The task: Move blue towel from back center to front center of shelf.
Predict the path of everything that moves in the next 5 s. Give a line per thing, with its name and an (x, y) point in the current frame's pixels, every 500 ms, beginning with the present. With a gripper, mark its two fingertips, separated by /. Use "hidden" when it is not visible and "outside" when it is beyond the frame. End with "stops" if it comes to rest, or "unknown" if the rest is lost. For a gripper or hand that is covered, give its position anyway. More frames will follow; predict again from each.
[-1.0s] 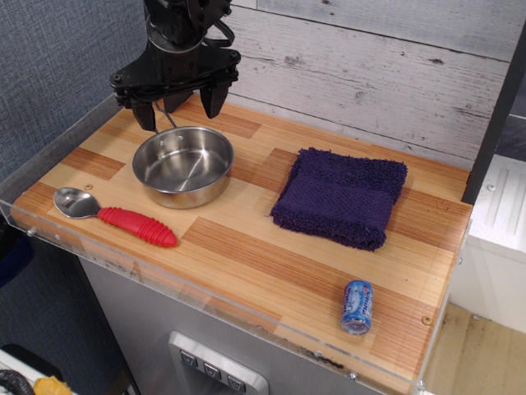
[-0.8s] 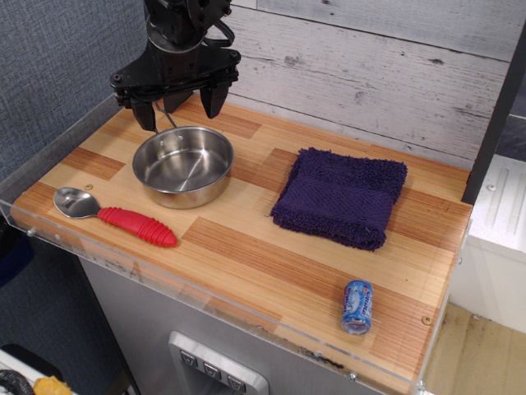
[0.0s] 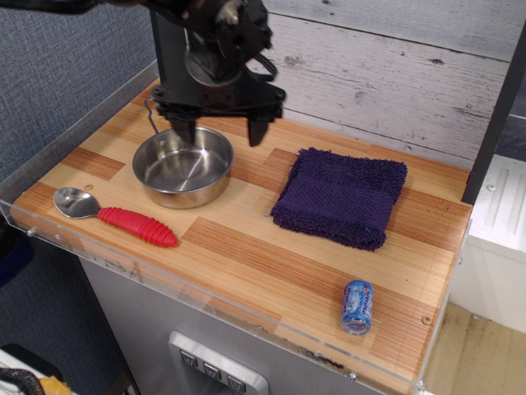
dark blue towel: (340, 197) (340, 197) (340, 197) (340, 197) (340, 197) (341, 199) (335, 207) (309, 225) (267, 246) (251, 256) (251, 256)
black robot gripper: (188, 144)/(255, 146) (254, 156)/(316, 170) (319, 165)/(377, 190) (308, 168)/(363, 195) (312, 170)/(364, 193) (316, 181)/(366, 204) (311, 187)/(359, 212) (284, 203)/(332, 232) (241, 222)/(290, 253) (225, 225)/(275, 258) (224, 193)/(276, 222)

